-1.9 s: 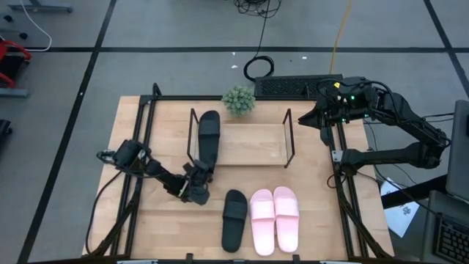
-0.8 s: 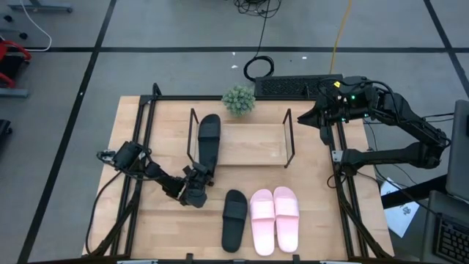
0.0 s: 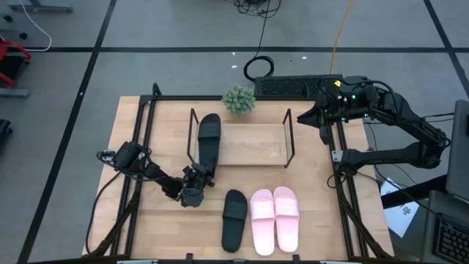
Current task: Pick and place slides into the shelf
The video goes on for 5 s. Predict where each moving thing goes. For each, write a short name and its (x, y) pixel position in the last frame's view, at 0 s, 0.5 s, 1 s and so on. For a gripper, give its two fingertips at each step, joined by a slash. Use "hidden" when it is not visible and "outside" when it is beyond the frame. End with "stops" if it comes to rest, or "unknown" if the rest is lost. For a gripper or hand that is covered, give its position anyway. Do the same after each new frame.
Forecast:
black slide sandal: (208, 144) (210, 145) (212, 147) (213, 149) (212, 154) (210, 156) (211, 154) (214, 152) stops
robot's left gripper: (216, 159)/(215, 158) (217, 160)/(217, 159) (217, 162)/(217, 161) (218, 164)/(218, 162) (218, 166)/(217, 162) (215, 170)/(214, 166) (218, 167)/(218, 163) (224, 172)/(224, 168) (223, 172)/(223, 168) (225, 182)/(225, 179) (197, 176)/(201, 179)
robot's right gripper: (297, 121)/(297, 119) (297, 121)/(297, 119) (296, 121)/(297, 119) (296, 121)/(297, 119) (297, 121)/(297, 119) (297, 121)/(297, 119) (297, 129)/(296, 127) (296, 128)/(295, 126) (295, 128)/(295, 126) (295, 137)/(295, 135) (282, 165)/(281, 163)

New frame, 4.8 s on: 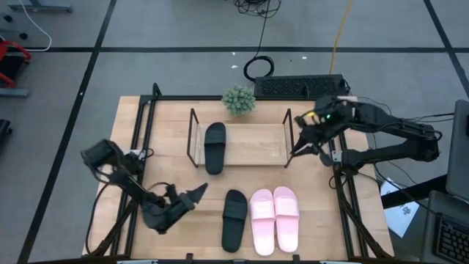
robot's left gripper: (206, 184)/(207, 184) (184, 172)/(190, 180) (181, 174)/(187, 186) stops
robot's right gripper: (291, 157)/(290, 155) (258, 169)/(257, 167) (229, 166)/(228, 163) (218, 144)/(217, 142) (218, 139)/(217, 137) (218, 144)/(217, 142) (218, 145)/(218, 143) (217, 151)/(216, 147) (218, 148)/(217, 141) (218, 146)/(217, 138) (219, 144)/(218, 136)

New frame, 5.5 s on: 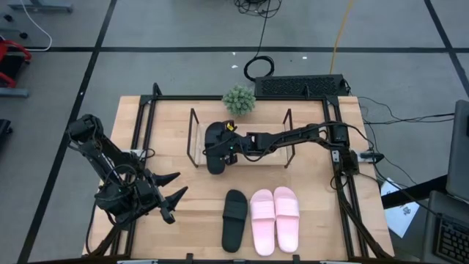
black slide sandal: (215, 148) (215, 148) (210, 147) (208, 148) (207, 146) (207, 145) (207, 145) (207, 145) (207, 143) stops
robot's left gripper: (180, 174)/(188, 187) (180, 174)/(188, 188) (180, 174)/(188, 188) (178, 179)/(184, 193) (178, 179)/(184, 194) (178, 179)/(184, 194) (178, 179)/(184, 194) (177, 182)/(182, 196) stops
robot's right gripper: (217, 142)/(217, 136) (214, 137)/(214, 137) (211, 135)/(211, 135) (209, 137)/(209, 136) (208, 134)/(208, 134) (209, 133)/(209, 132) (208, 135)/(208, 134) (207, 135)/(208, 133) (205, 136)/(207, 130) stops

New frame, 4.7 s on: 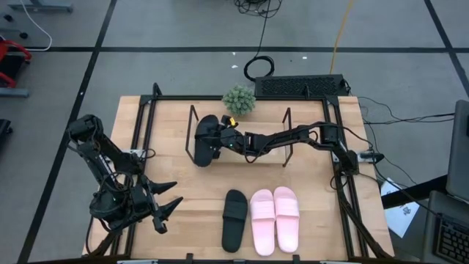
robot's left gripper: (177, 183)/(183, 198) (176, 185)/(182, 200) (176, 185)/(182, 200) (176, 185)/(182, 200) (176, 186)/(182, 201) (203, 196)/(206, 211) (228, 233)/(231, 251) (225, 221)/(231, 235) (218, 211)/(226, 223) (219, 203)/(228, 213) (220, 200)/(229, 209)
robot's right gripper: (204, 133)/(206, 128) (202, 136)/(204, 131) (201, 140)/(204, 133) (200, 140)/(202, 132) (206, 145)/(207, 136) (241, 143)/(243, 132) (248, 154)/(250, 142) stops

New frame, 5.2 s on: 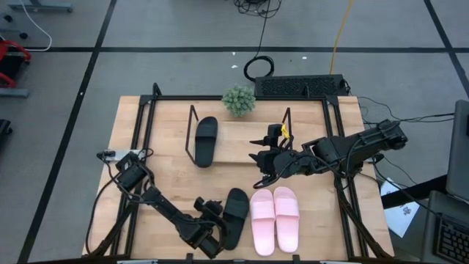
black slide sandal: (234, 219) (228, 216) (219, 211) (226, 184) (235, 151) (239, 133) (233, 139) (228, 143) stops
robot's left gripper: (221, 200)/(229, 207) (226, 203)/(226, 203) (220, 199)/(220, 199) (224, 177)/(224, 177) (234, 124)/(234, 124) (230, 122)/(230, 122) (226, 126)/(226, 126) (219, 134)/(219, 134) (221, 128)/(221, 128) stops
robot's right gripper: (250, 153)/(251, 142) (250, 154)/(251, 142) (252, 154)/(253, 142) (251, 139)/(254, 128) (277, 112)/(283, 99) stops

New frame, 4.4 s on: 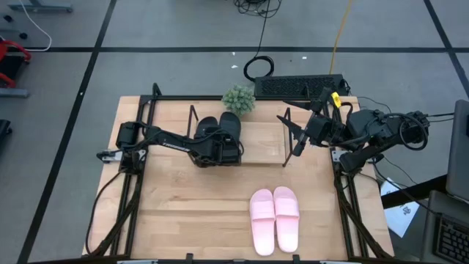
robot's left gripper: (220, 128)/(220, 128) (221, 129)/(221, 129) (219, 130)/(219, 130) (218, 130)/(220, 130) (218, 131)/(221, 131) (216, 131)/(223, 131) (218, 131)/(225, 131) (220, 130)/(228, 130) (221, 132)/(229, 133) (223, 135)/(230, 136) (224, 136)/(232, 137)

